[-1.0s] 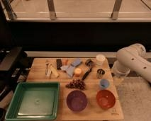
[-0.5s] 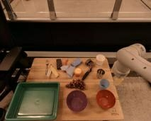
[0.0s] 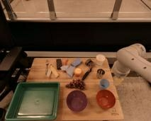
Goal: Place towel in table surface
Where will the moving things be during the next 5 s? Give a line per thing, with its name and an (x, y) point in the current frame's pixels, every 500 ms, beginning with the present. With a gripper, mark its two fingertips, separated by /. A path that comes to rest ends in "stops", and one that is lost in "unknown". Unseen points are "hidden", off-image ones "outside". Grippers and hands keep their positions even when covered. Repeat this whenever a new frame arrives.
robot's right gripper: (116, 86)/(113, 72) (116, 86)/(113, 72) (116, 86)/(113, 72) (116, 86)/(113, 72) (116, 86)/(113, 72) (115, 85)/(112, 72) (103, 82)/(100, 68) (87, 79)/(84, 65) (77, 74)/(75, 61) (78, 74)/(75, 61) (71, 75)/(68, 63)

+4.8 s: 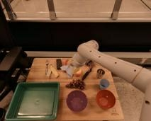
light blue towel: (68, 70) (68, 70) (68, 70) (68, 71) (67, 71) (66, 71) (64, 72) (63, 64) (62, 59) (63, 62) (63, 67)
robot's right gripper: (74, 74)/(71, 62) (69, 75)/(66, 64) (71, 74)/(68, 64) (72, 74)/(70, 64) (71, 75)/(70, 66) (70, 71)/(70, 70) (69, 72)/(69, 71) (69, 65)/(68, 64) (69, 59)/(68, 58) (69, 62)/(68, 61) (67, 69)/(66, 66)

